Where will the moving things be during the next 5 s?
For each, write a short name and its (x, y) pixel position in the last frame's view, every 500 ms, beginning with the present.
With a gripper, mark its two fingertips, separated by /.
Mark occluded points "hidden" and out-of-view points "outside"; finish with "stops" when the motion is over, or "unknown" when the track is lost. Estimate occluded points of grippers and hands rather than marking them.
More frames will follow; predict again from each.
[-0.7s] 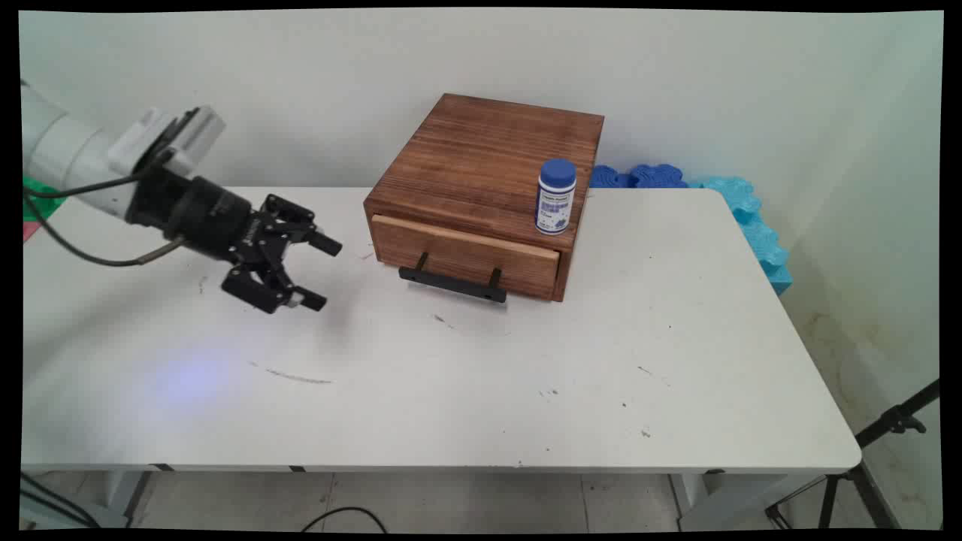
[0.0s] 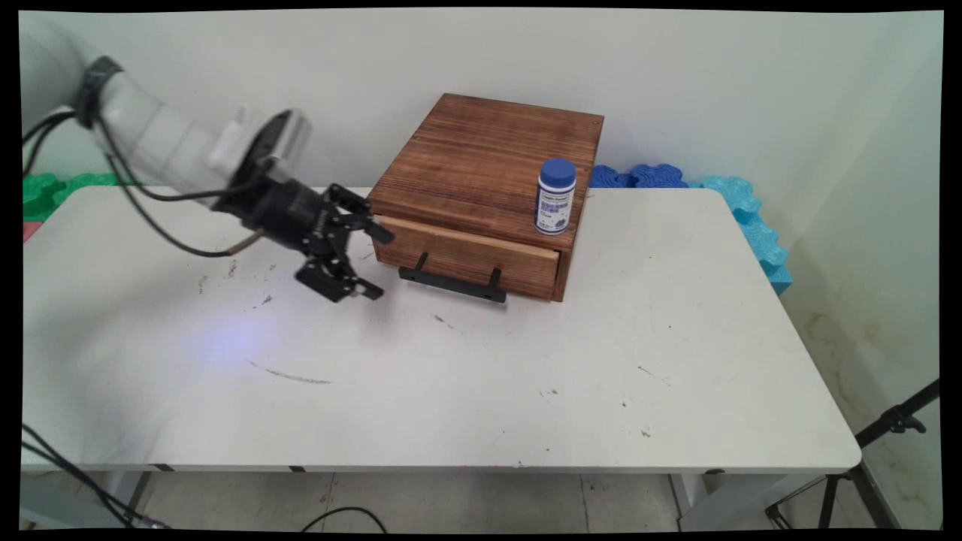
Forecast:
wooden drawer with black handle: (481, 212) (481, 212) (481, 212) (480, 213) (480, 215) (475, 225) (470, 239) (463, 255) (455, 275) (446, 297) (439, 314)
blue eraser box: hidden hidden hidden hidden hidden hidden (475, 260) (470, 270) (460, 291) (451, 315) (443, 332)
gold and red wrapped candy: hidden hidden hidden hidden hidden hidden hidden hidden (475, 249) (467, 269) (462, 284)
black robot gripper: (391, 239)/(380, 293) (425, 254)/(414, 308) (447, 266)/(436, 320) (450, 274)/(441, 328) (454, 282)/(445, 336) (448, 298)/(438, 354) (438, 317)/(427, 376) (428, 339)/(415, 400) (414, 365)/(399, 431) (398, 395)/(380, 466) (386, 417)/(364, 491)

